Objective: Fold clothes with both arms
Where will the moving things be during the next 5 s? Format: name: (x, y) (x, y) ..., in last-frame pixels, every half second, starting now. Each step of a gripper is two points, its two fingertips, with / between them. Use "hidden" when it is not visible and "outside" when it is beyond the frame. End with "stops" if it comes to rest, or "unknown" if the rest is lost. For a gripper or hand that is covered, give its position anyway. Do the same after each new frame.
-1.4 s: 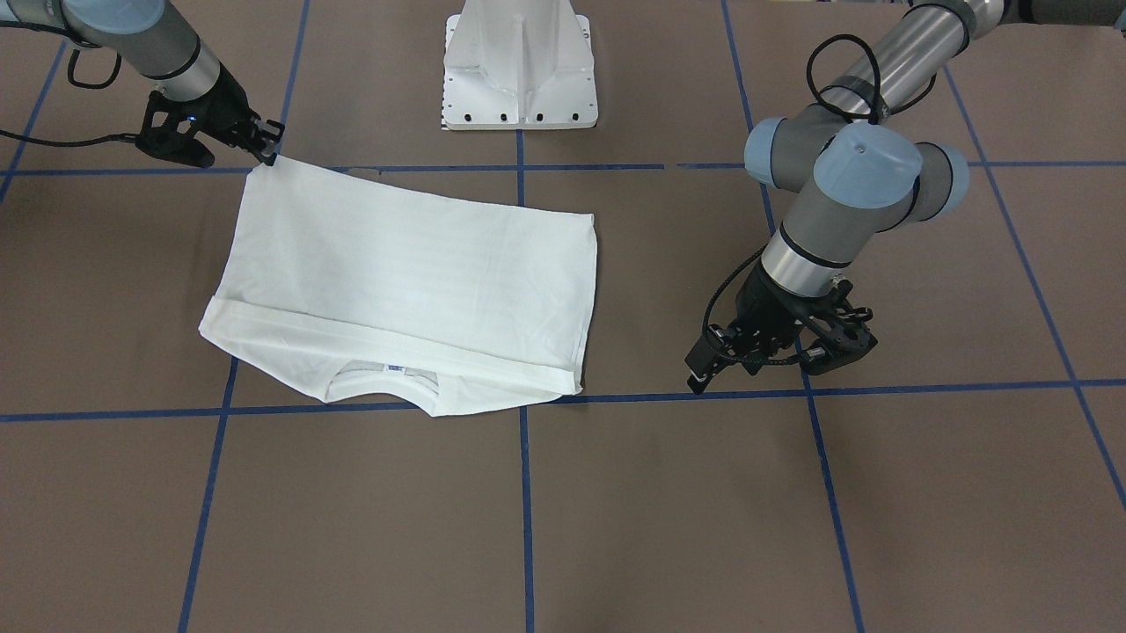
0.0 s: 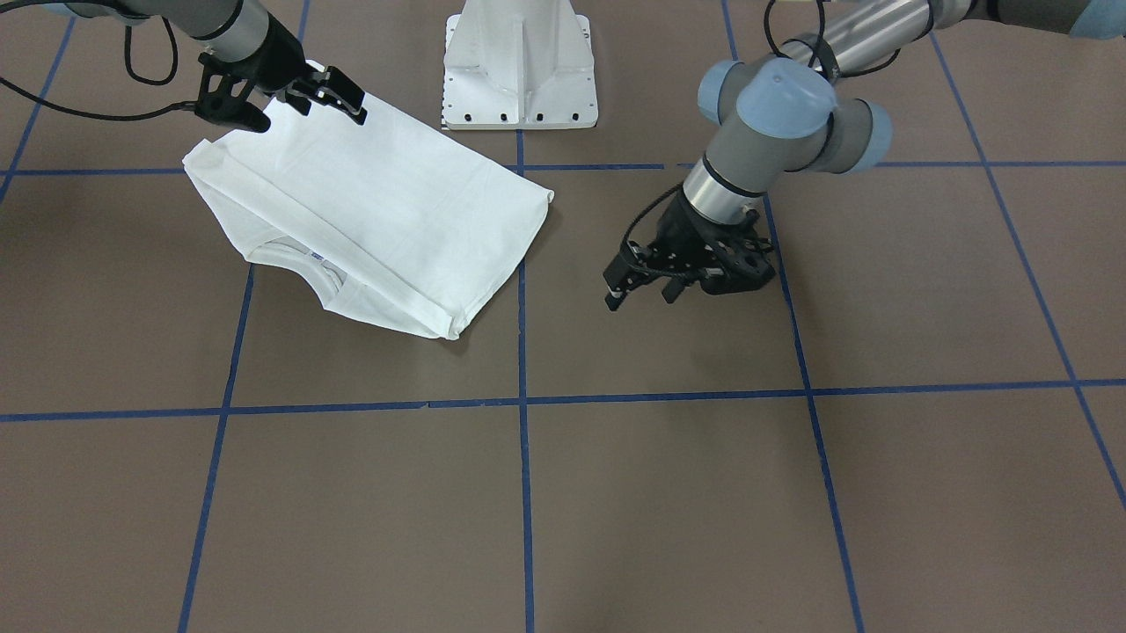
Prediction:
white folded T-shirt: (366, 209) (366, 209) (366, 209) (366, 209) (366, 209) (366, 209) (368, 211) (374, 214) (392, 225) (449, 265) (469, 307)
robot's left gripper: (663, 301)/(611, 307) (582, 202)/(531, 202) (564, 173)/(514, 172) (563, 184)/(514, 184) (558, 189)/(515, 189) (551, 193)/(518, 192) (547, 200)/(520, 199) (538, 208)/(534, 208) (554, 236)/(553, 236) (611, 301)/(610, 301) (654, 392)/(653, 392)
robot's right gripper: (361, 122)/(310, 114) (337, 188)/(284, 183) (350, 201)/(297, 199) (350, 204)/(296, 202) (346, 206)/(292, 203) (342, 207)/(289, 204) (339, 209)/(286, 205) (338, 213)/(285, 208) (333, 218)/(280, 213) (328, 229)/(275, 223) (326, 241)/(272, 234)

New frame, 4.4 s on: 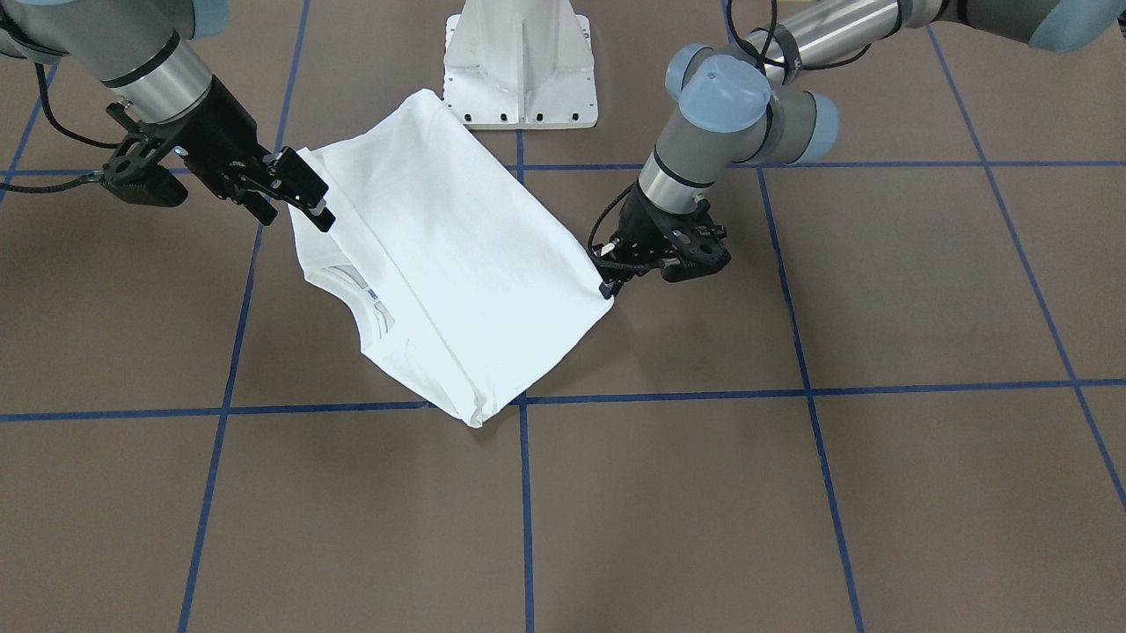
white folded T-shirt: (447, 260) (467, 302) (486, 343) (498, 370) (502, 381) (507, 392) stops
robot's left gripper: (603, 292)/(602, 292) (650, 382)/(649, 382) (640, 457)/(639, 457) (614, 507)/(612, 507) (616, 531)/(615, 531) (638, 538)/(610, 544) (724, 525)/(659, 530) (778, 429)/(715, 428) (807, 357)/(747, 350) (825, 337)/(767, 330) (828, 337)/(769, 331)
robot's right gripper: (328, 227)/(275, 222) (326, 240)/(272, 233) (325, 244)/(272, 236) (327, 242)/(274, 235) (334, 243)/(280, 237) (344, 247)/(289, 242) (371, 247)/(312, 244) (395, 249)/(329, 248) (419, 256)/(353, 255) (451, 230)/(388, 236) (465, 214)/(408, 226)

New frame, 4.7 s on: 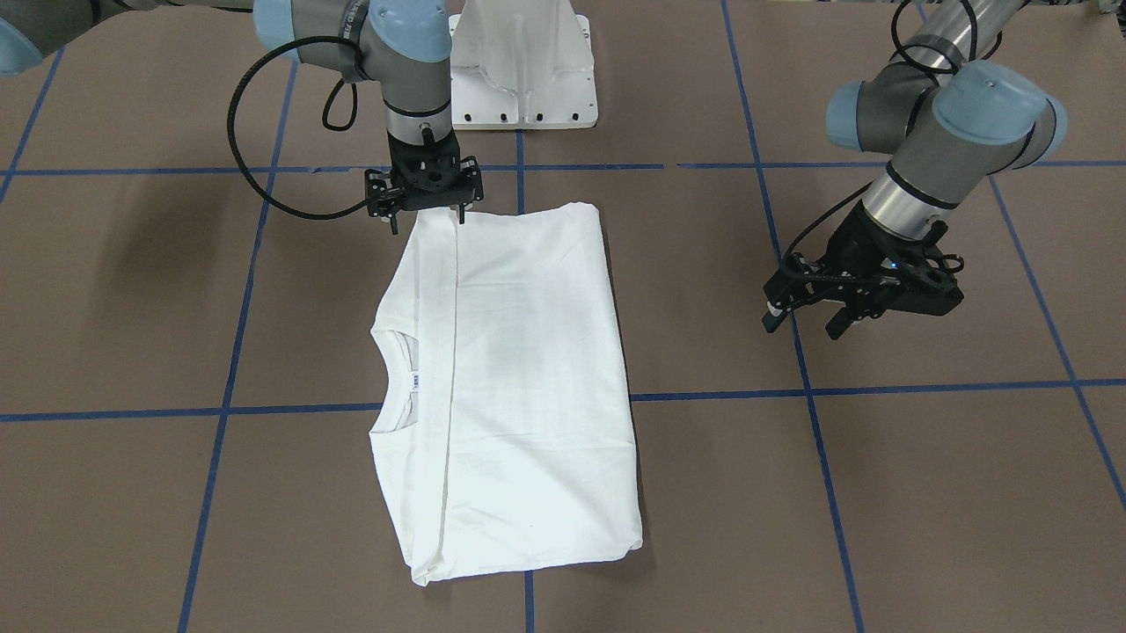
robot's right gripper: (458, 222)/(398, 231) (466, 218)/(409, 230) (464, 220)/(408, 232) (459, 221)/(404, 233) (452, 228)/(397, 239) (431, 242)/(375, 251) (378, 247)/(319, 257) (382, 249)/(321, 259) (448, 290)/(385, 303) (472, 312)/(411, 327) (454, 309)/(394, 322)

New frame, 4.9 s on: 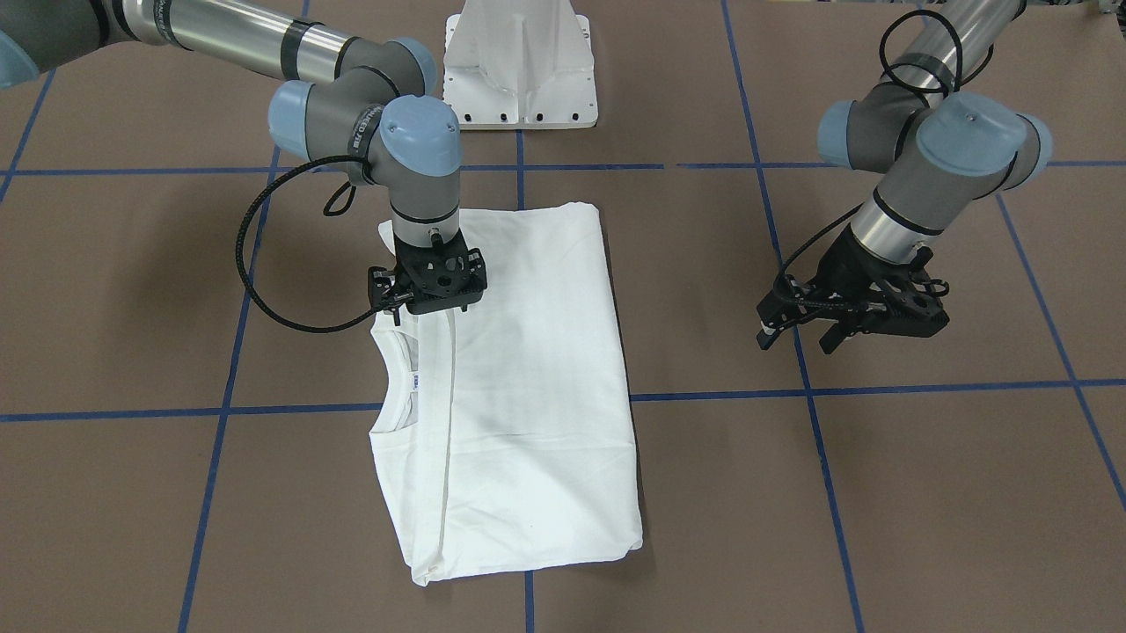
robot's left gripper: (820, 351)/(762, 346) (818, 351)/(760, 346) (818, 351)/(760, 346) (818, 350)/(760, 346) (813, 348)/(755, 342) (803, 342)/(745, 336) (713, 282)/(662, 279) (612, 204)/(566, 207) (592, 192)/(547, 200) (599, 202)/(554, 213) (601, 208)/(558, 219)
robot's right gripper: (459, 309)/(399, 322) (448, 308)/(387, 320) (446, 306)/(387, 318) (428, 306)/(368, 318) (367, 294)/(303, 305) (354, 287)/(288, 301) (371, 252)/(303, 268) (388, 233)/(320, 247) (396, 232)/(328, 246) stops

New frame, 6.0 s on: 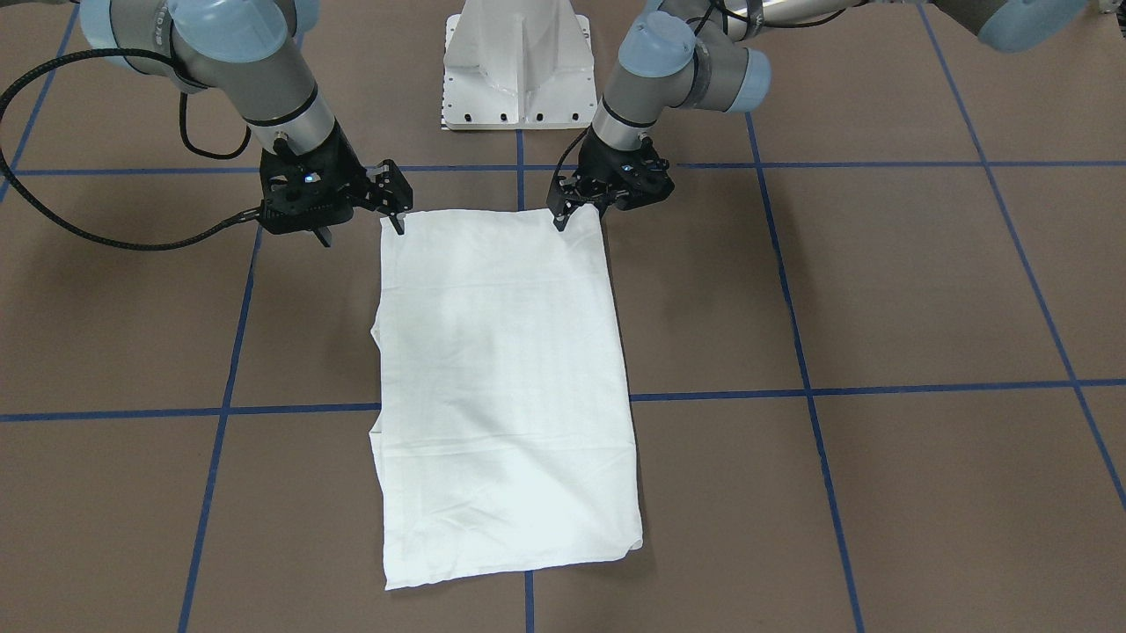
robot's left gripper: (593, 219)/(557, 228) (587, 221)/(559, 228) (584, 222)/(561, 227) (579, 222)/(564, 226) (573, 224)/(571, 224) (573, 223)/(571, 224) (570, 219)/(568, 219) (564, 210)/(563, 210) stops
robot's right gripper: (399, 231)/(332, 243) (400, 231)/(333, 242) (400, 231)/(334, 243) (401, 232)/(334, 243) (411, 227)/(346, 235) (443, 221)/(384, 213) (440, 222)/(390, 199) (441, 230)/(394, 204) (447, 237)/(401, 210) stops

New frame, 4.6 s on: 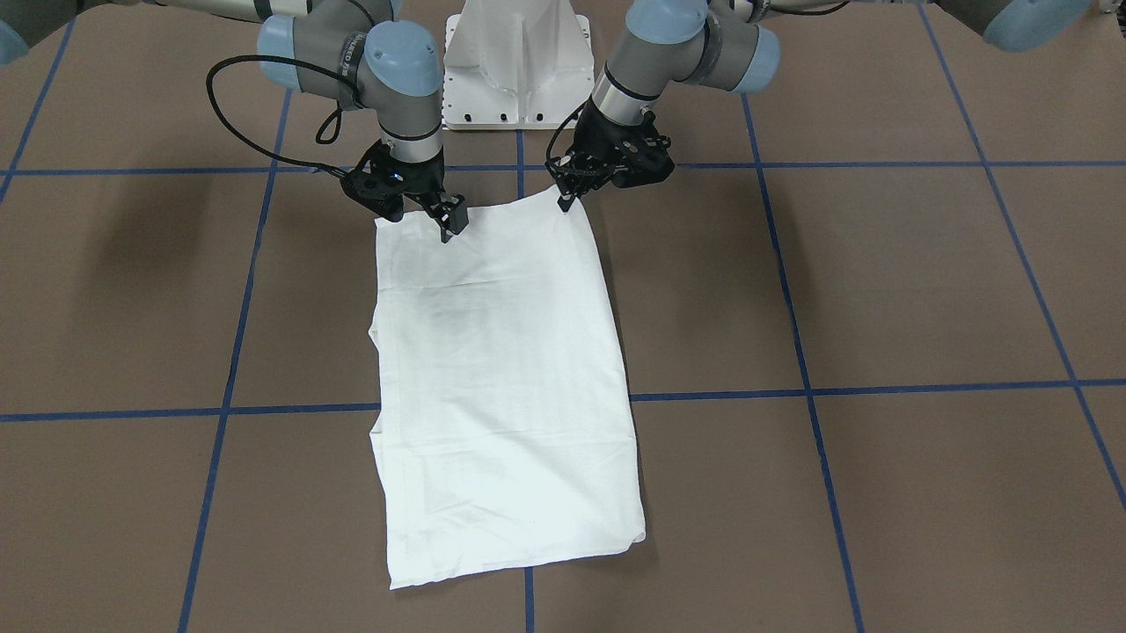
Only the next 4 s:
robot's right gripper: (445, 239)/(399, 212) (444, 239)/(400, 213) (433, 235)/(414, 224) (430, 231)/(426, 229) (440, 235)/(418, 223) (453, 237)/(407, 211) stops

